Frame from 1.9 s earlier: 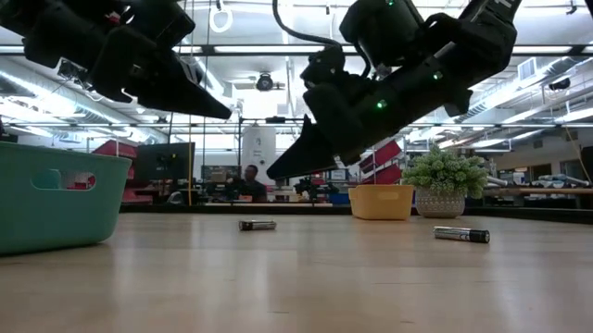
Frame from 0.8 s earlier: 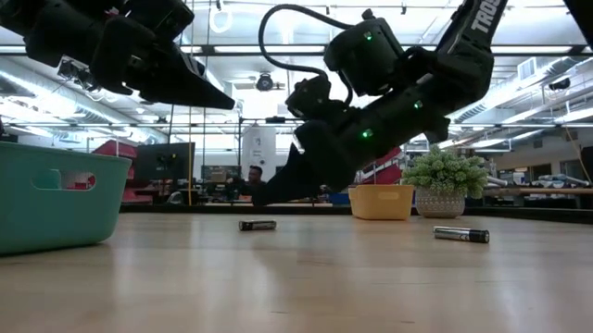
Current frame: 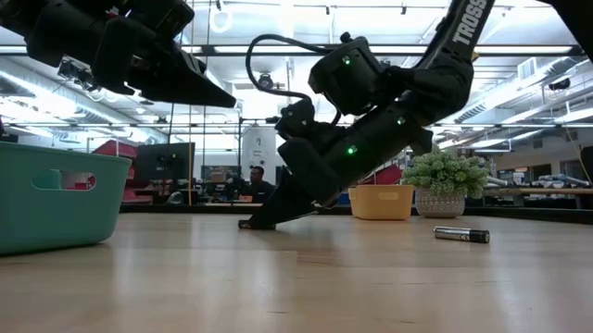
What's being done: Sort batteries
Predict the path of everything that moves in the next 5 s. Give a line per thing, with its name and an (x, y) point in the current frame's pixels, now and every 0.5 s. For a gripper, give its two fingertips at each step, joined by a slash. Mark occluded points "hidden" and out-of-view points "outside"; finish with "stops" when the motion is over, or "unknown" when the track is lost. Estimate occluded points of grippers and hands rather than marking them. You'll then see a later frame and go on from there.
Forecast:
black and silver battery: (257, 225) (256, 200) (246, 132) (241, 112) (241, 112) (210, 110) hidden hidden hidden hidden hidden
robot's left gripper: (234, 101)/(234, 101) (227, 115)/(227, 115) (222, 126)/(219, 126) (233, 104)/(227, 101) (232, 106)/(231, 105) (226, 99)/(226, 99) (2, 46)/(2, 46) outside outside (8, 146)/outside (26, 144)/(0, 141)
robot's right gripper: (263, 249)/(263, 249) (250, 198)/(251, 198) (244, 132)/(245, 133) (237, 109)/(238, 109) (237, 108)/(238, 109) (238, 100)/(244, 104) (272, 89)/(277, 97) (272, 90)/(277, 97) (272, 90)/(277, 98) (274, 93)/(280, 99) outside

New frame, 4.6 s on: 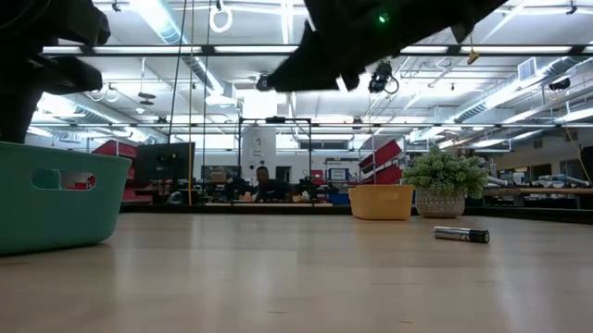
black and silver battery: (461, 235) (461, 235) (461, 235) (461, 235) (461, 235) (461, 235) (458, 235) (402, 210) (298, 125) (235, 2) hidden
robot's left gripper: (13, 145)/outside (34, 144)/(10, 141) (69, 140)/(51, 140) (88, 135)/(72, 136) (131, 117)/(120, 119) (149, 103)/(138, 105) (175, 84)/(166, 86) (217, 67)/(210, 69) (223, 84)/(214, 82) (247, 52)/(243, 46) (260, 19)/(255, 9)
robot's right gripper: (270, 85)/(278, 90) outside (296, 51)/(300, 56) (404, 89)/(400, 96) (484, 197)/(483, 202) (466, 198)/(468, 203) (462, 265)/(461, 259) (394, 237)/(394, 236) (278, 130)/(278, 130) outside outside

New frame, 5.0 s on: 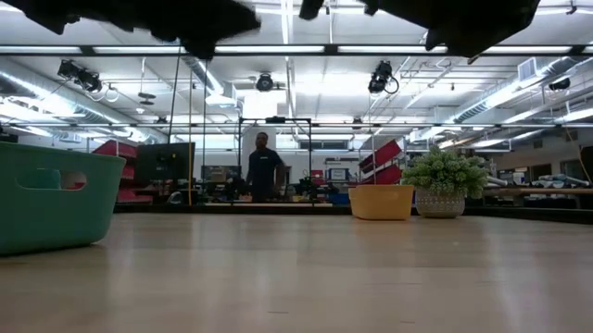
robot's left gripper: (260, 19)/(255, 9) (194, 16)/(185, 7) (194, 24)/(188, 19) (189, 49)/(185, 49) (190, 49)/(186, 50) (190, 49)/(186, 49) (190, 48)/(187, 48) (190, 49)/(187, 49) (190, 48)/(187, 49) (190, 49)/(187, 49) (189, 55)/(186, 55)
robot's right gripper: outside (267, 33)/(267, 33) (469, 149)/(469, 149) outside outside outside outside outside outside outside outside

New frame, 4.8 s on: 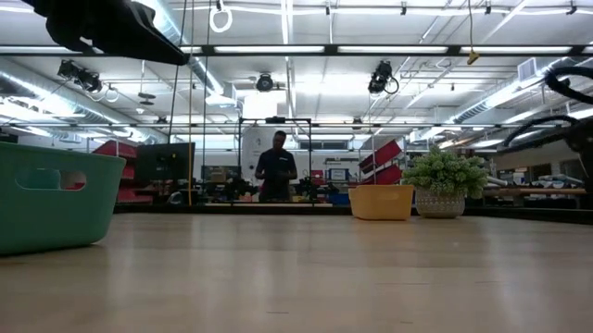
robot's left gripper: (188, 59)/(184, 59) (189, 55)/(186, 55) (190, 54)/(187, 55) (190, 55)/(187, 56) (190, 55)/(187, 55) (190, 55)/(187, 56) (190, 55)/(187, 56) (190, 55)/(187, 56) (194, 49)/(192, 50) stops

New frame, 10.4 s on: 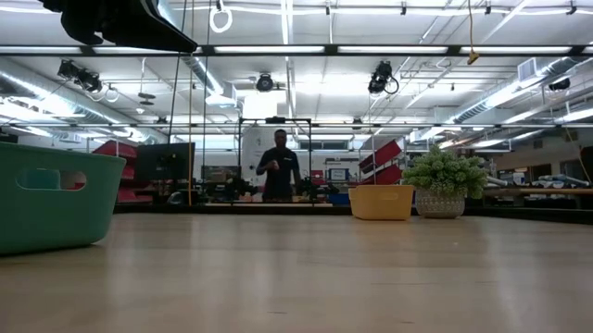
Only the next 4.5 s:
black and silver battery: hidden hidden (196, 43) (133, 168) (155, 219) (166, 220) (166, 220) (155, 199) (145, 177) (136, 160)
robot's left gripper: (196, 46)/(193, 47) (197, 14)/(194, 14) outside outside outside outside outside (154, 3)/(152, 2) stops
robot's right gripper: outside (585, 147)/(585, 147) (197, 36)/(197, 36) (77, 116)/(85, 120) (108, 139)/(120, 143) (194, 165)/(199, 168) (154, 199)/(164, 198) (162, 219)/(171, 216) (149, 230)/(150, 230) (118, 142)/(119, 142)

